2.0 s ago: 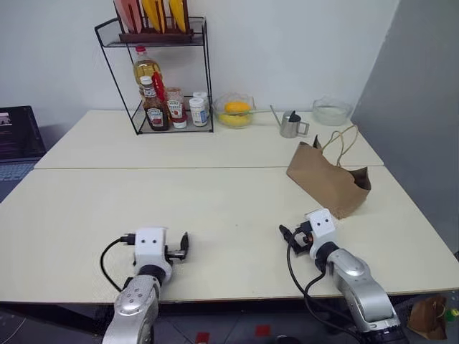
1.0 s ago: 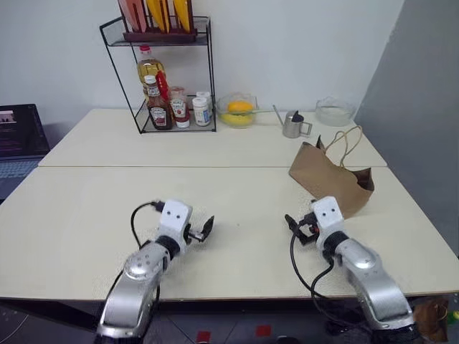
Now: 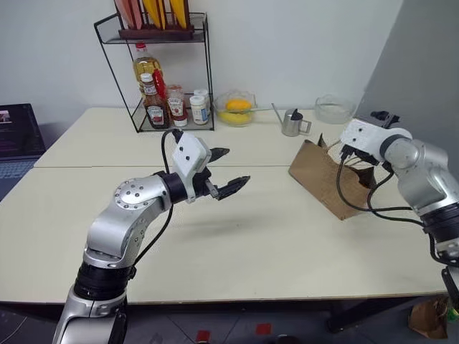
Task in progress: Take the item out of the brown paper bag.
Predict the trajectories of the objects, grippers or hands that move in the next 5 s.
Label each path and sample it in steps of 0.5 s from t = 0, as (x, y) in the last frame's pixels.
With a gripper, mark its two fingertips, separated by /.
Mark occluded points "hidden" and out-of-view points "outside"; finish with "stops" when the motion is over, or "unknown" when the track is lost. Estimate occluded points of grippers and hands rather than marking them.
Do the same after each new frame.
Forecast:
brown paper bag: (331, 178) (331, 178) (332, 178) (328, 169) (314, 155) (256, 154) (234, 175) (231, 190) (231, 190) (233, 187) (246, 173)
left gripper: (229, 150)/(250, 177) (232, 145)/(254, 172) (232, 140)/(255, 167) (230, 137)/(255, 164) (227, 139)/(252, 167) (188, 150)/(215, 175) (166, 154)/(198, 179) (167, 154)/(198, 180) (173, 154)/(203, 180) (177, 153)/(205, 179) (178, 150)/(206, 176)
right gripper: (347, 150)/(367, 126) (350, 150)/(367, 131) (346, 143)/(354, 135) (340, 123)/(344, 121) (321, 116)/(324, 114) (264, 114)/(268, 112) (233, 130)/(237, 128) (229, 143)/(232, 131) (228, 142)/(232, 115) (236, 138)/(239, 110) (259, 128)/(262, 121)

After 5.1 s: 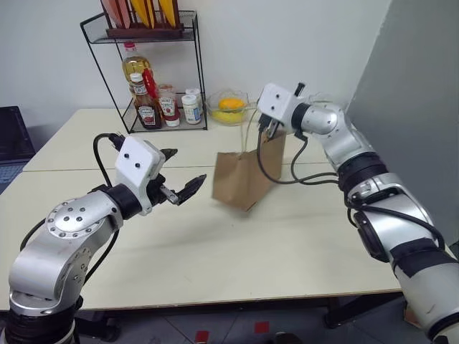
brown paper bag: (249, 171) (272, 162) (267, 174) (270, 177) (271, 176) (271, 177) (274, 196) (277, 207) stops
left gripper: (178, 150)/(207, 175) (181, 148)/(209, 173) (184, 148)/(212, 173) (172, 145)/(200, 168) (196, 135)/(211, 148) (240, 145)/(243, 149) (252, 200)/(254, 204) (255, 228)/(252, 245) (271, 234)/(262, 263) (287, 242)/(282, 261) (284, 231)/(286, 235)
right gripper: (264, 125)/(267, 123) (271, 124)/(277, 115) (264, 138)/(275, 118) (274, 143)/(286, 115) (293, 168)/(299, 153) (313, 205)/(315, 201) (336, 220)/(338, 216) (331, 242)/(337, 227) (317, 275)/(326, 248) (312, 293)/(321, 265) (297, 285)/(308, 257)

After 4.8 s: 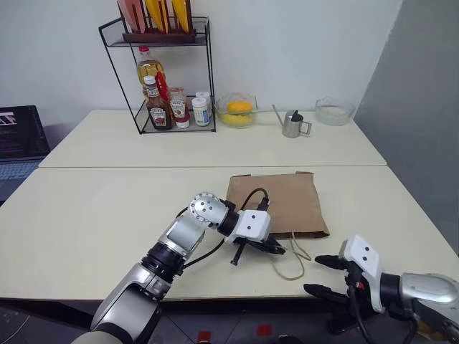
brown paper bag: (277, 206) (276, 203) (276, 198) (273, 190) (273, 189) (275, 190) (277, 192) (279, 193) stops
orange soda bottle: hidden hidden (276, 202) (276, 197) (278, 195) (279, 196) (281, 197) (284, 198) (282, 196) (281, 194) (281, 199)
left gripper: (283, 249)/(285, 252) (286, 205)/(287, 208) (283, 165)/(285, 167) (279, 135)/(281, 137) (283, 126)/(285, 129) (287, 127)/(289, 130) (291, 128)/(293, 131) (289, 133)/(291, 136) (282, 138)/(284, 141) (275, 144)/(276, 147) (278, 144)/(280, 147)
right gripper: (303, 287)/(315, 259) (288, 282)/(298, 255) (280, 271)/(286, 253) (284, 259)/(289, 246) (286, 248)/(291, 229) (282, 232)/(288, 210) (278, 217)/(285, 192) (282, 204)/(293, 179) (291, 187)/(307, 162) (299, 170)/(322, 145) (297, 196)/(306, 163)

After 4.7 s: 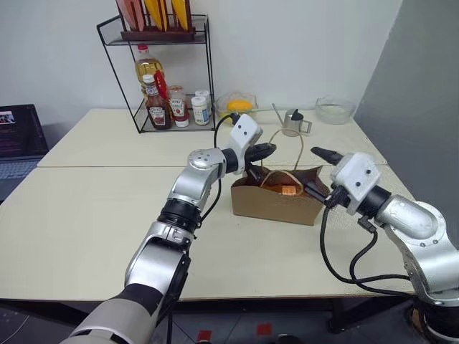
brown paper bag: (278, 194) (278, 197) (278, 200) (278, 203) (278, 204) (277, 204) (277, 202) stops
orange soda bottle: (281, 193) (281, 203) (281, 212) (282, 216) (283, 217) (283, 217) (280, 215) (277, 213) (276, 208) stops
left gripper: (275, 145)/(276, 148) (281, 144)/(282, 147) (287, 144)/(288, 146) (292, 149)/(293, 151) (294, 150)/(295, 153) (294, 150)/(295, 153) (296, 150)/(298, 153) (296, 150)/(297, 153) (293, 149)/(295, 152) (288, 150)/(290, 153) (288, 150)/(290, 153)
right gripper: (300, 183)/(311, 149) (295, 205)/(302, 173) (290, 226)/(293, 196) (290, 228)/(293, 202) (291, 226)/(296, 203) (291, 230)/(301, 206) (288, 226)/(295, 203) (282, 225)/(288, 201) (277, 219)/(283, 195) (277, 217)/(282, 193) (275, 214)/(280, 192)

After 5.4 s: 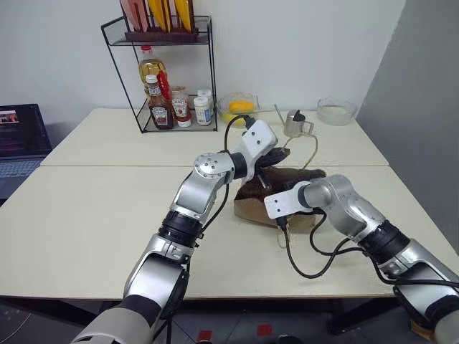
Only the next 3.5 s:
brown paper bag: (278, 198) (278, 197) (277, 196) (275, 196) (275, 194) (262, 175) (258, 176) (259, 178)
orange soda bottle: hidden hidden hidden (298, 173) (325, 124) (353, 164) (348, 201) (347, 201)
left gripper: (288, 150)/(290, 153) (289, 150)/(290, 153) (284, 150)/(285, 153) (270, 148)/(271, 151) (255, 146)/(257, 149) (230, 136)/(232, 139) (225, 134)/(231, 140) (228, 127)/(242, 141)
right gripper: (273, 214)/(278, 192) (274, 213)/(279, 193) (280, 209)/(284, 189) (295, 181)/(304, 164) (316, 121)/(336, 116) (345, 166)/(354, 157) (337, 211)/(336, 190) (316, 208)/(328, 180)

